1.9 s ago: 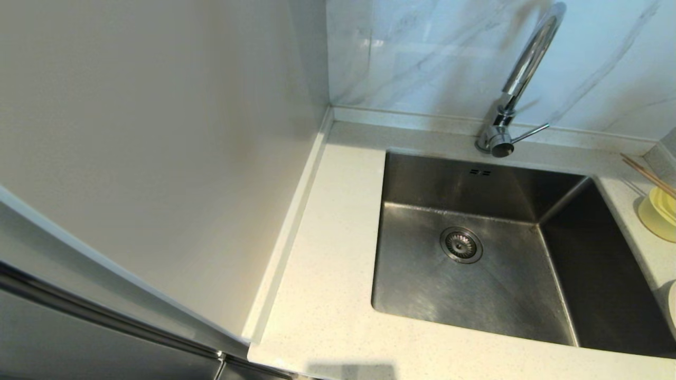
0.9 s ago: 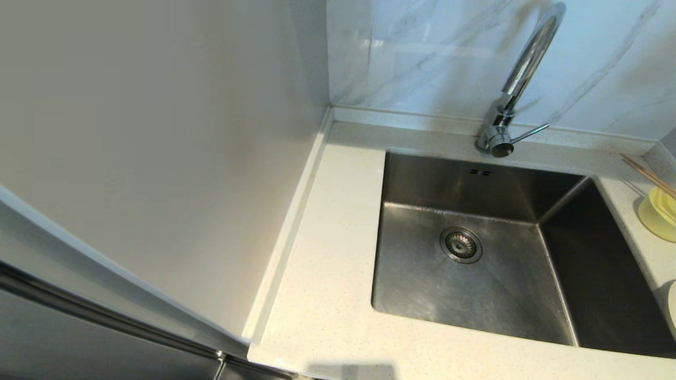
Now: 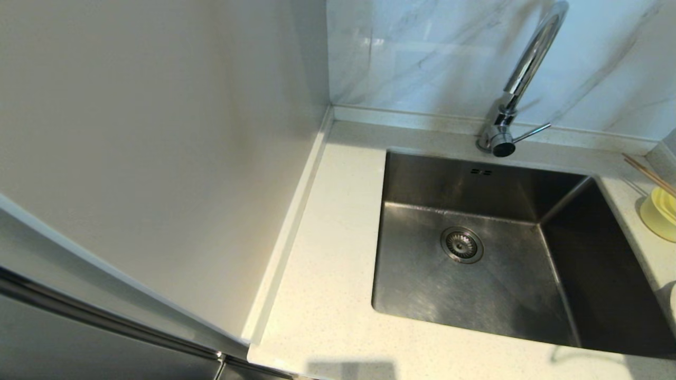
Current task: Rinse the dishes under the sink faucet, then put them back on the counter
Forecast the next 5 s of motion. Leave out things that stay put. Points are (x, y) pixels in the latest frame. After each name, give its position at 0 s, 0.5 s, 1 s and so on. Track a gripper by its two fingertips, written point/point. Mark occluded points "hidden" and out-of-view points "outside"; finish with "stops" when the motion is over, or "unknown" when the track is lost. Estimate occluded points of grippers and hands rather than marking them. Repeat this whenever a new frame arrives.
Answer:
robot's right gripper: outside outside (650, 201)/(652, 201) (660, 155)/(661, 155) (567, 125)/(568, 126) (568, 99)/(569, 100) (592, 81)/(593, 81) (572, 97)/(573, 97) (574, 75)/(575, 75) (569, 77)/(570, 77) (551, 105)/(552, 105)

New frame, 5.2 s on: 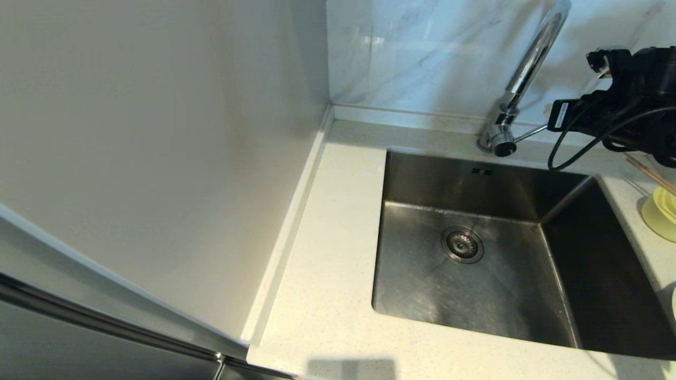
robot's right gripper: (548, 109)/(549, 109) (541, 120)/(541, 120) (556, 140)/(557, 140) (602, 118)/(603, 118) outside outside outside outside outside (653, 320)/outside (638, 303)/outside

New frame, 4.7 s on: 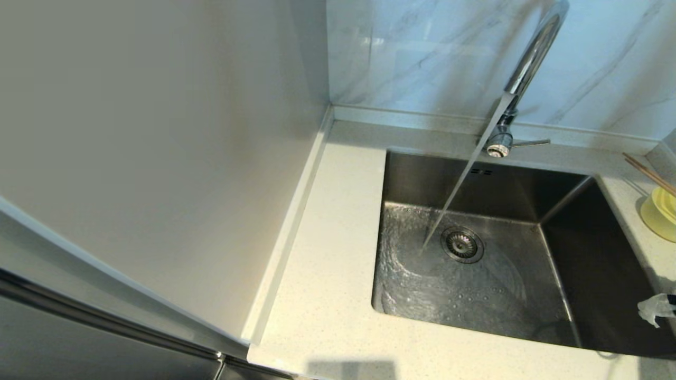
white plate: (674, 309) (674, 309) (674, 309) (668, 303) (662, 297) (644, 293) (589, 272) (522, 233) (480, 216) (471, 206) (468, 203)
robot's right gripper: (643, 309)/outside (636, 305)/outside (648, 310)/outside (664, 317)/(669, 318) (650, 312)/(655, 312) (620, 300)/(623, 299) (567, 268)/(568, 267) (514, 256)/(515, 254) (479, 243)/(480, 241) (465, 216)/(466, 214) (456, 205)/(457, 204)

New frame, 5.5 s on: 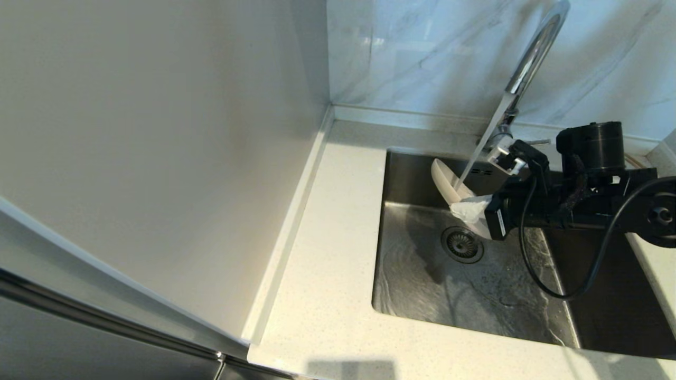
white plate: (465, 199) (496, 237) (528, 246) (525, 214) (514, 194) (499, 188) (483, 187) (472, 189) (481, 198) (518, 215) (555, 233)
robot's right gripper: (453, 205)/(454, 204) (482, 228)/(483, 227) (529, 234)/(529, 234) (538, 171)/(538, 172) (532, 142)/(532, 143) (522, 144)/(522, 145) (504, 143)/(504, 145) (490, 147)/(490, 149) (482, 148)/(481, 149) (492, 160)/(492, 162) (543, 210)/(544, 211)

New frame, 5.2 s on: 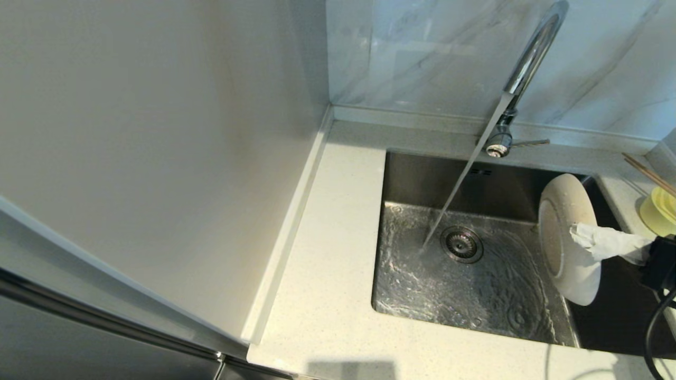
white plate: (569, 240) (581, 249) (588, 284) (622, 297) (641, 306) (654, 290) (664, 292) (674, 306) stops
robot's right gripper: (572, 224)/(573, 224) (577, 264)/(578, 263) (587, 272)/(588, 271) (637, 261)/(638, 261) (646, 313)/(648, 312) (646, 325)/(648, 324) (645, 294)/(647, 293) outside outside outside (664, 323)/outside

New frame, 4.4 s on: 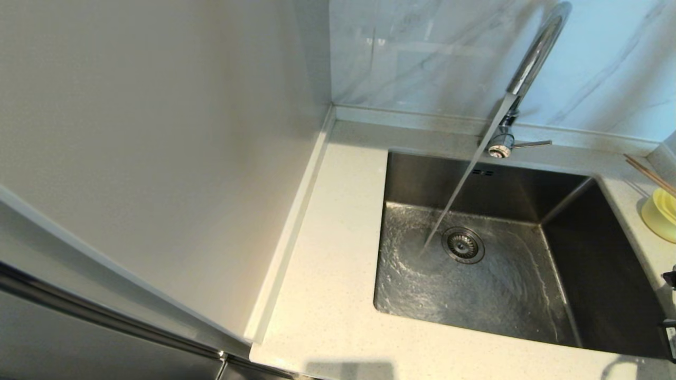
robot's right gripper: outside (669, 325)/outside (663, 314)/outside (645, 298)/outside (666, 224)/outside (647, 189)/outside (647, 159)/outside (659, 157)/outside (635, 160)/outside (621, 175)/(666, 137) (632, 191)/outside

